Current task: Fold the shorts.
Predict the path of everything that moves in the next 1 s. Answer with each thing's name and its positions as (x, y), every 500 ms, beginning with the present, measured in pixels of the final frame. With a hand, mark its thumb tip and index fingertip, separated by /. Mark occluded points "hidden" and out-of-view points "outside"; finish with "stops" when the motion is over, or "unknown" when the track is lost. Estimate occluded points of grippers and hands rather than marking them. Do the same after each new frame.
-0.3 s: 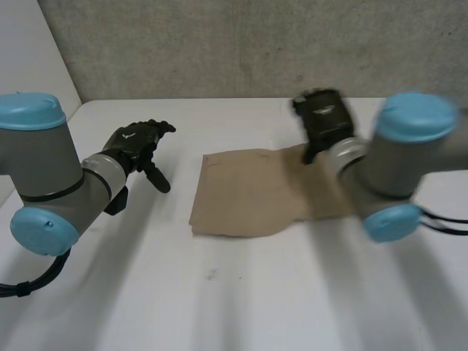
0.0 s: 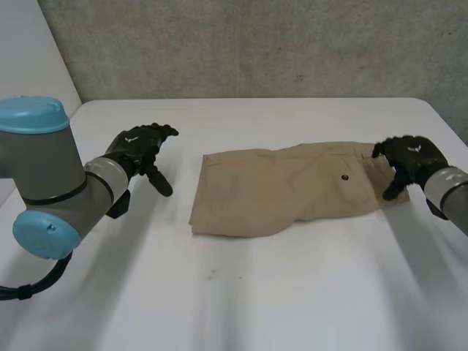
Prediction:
tan shorts: (292, 188) (287, 188) (278, 188)
right robot hand: (386, 197)/(374, 156) (388, 194)/(387, 182) (363, 150)/(351, 131)

